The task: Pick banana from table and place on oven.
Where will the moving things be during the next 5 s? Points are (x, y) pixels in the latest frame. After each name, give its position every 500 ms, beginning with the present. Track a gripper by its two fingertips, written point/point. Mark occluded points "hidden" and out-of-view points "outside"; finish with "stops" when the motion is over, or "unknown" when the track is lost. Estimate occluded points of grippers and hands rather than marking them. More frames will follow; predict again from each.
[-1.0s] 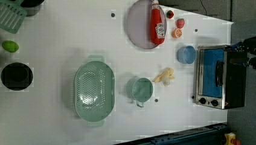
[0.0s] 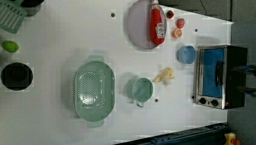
peeled toy banana: (165, 76) (165, 76) (165, 76) (166, 75) (166, 74) (184, 71) (239, 56) (254, 64) (250, 71) (251, 72) (245, 76)
black robot gripper: (232, 70)/(236, 88) (185, 75)/(193, 90) (163, 77)/(172, 89) (160, 79)/(165, 85) (161, 78)/(164, 82) (177, 75)/(181, 80) (234, 59)/(237, 66) (252, 64)/(255, 70) (245, 74)/(248, 78) (246, 75)/(249, 80) (245, 73)/(253, 88)

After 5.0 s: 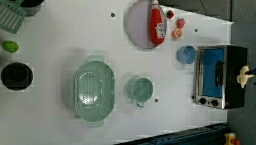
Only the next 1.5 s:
black robot gripper: (244, 73)/(254, 89) (239, 58)/(246, 73) (238, 53)/(243, 68) (242, 65)/(247, 80)

